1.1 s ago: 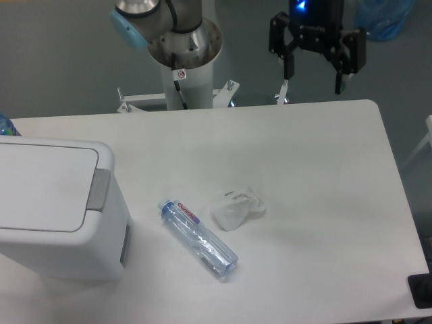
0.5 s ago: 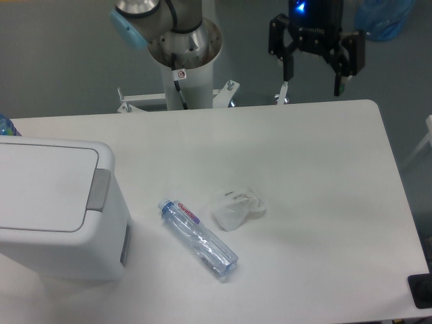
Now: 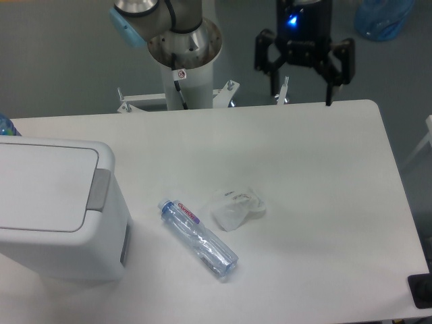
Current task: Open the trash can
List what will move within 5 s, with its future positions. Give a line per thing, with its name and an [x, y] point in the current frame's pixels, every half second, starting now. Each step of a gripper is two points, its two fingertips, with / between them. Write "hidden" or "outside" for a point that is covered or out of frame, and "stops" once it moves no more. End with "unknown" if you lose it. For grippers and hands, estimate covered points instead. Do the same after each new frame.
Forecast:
white trash can lid: [43, 187] [43, 187] [43, 187] [43, 187] [43, 187] [43, 187] [43, 187] [43, 187] [19, 158] hidden hidden
gripper: [327, 102]/[276, 94] [265, 149]/[212, 149] [212, 171]/[159, 172] [186, 179]/[133, 176] [168, 191]/[116, 186] [161, 195]/[109, 189] [161, 195]/[109, 190] [161, 195]/[109, 190] [161, 196]/[109, 190] [161, 197]/[110, 191] [170, 197]/[115, 191]

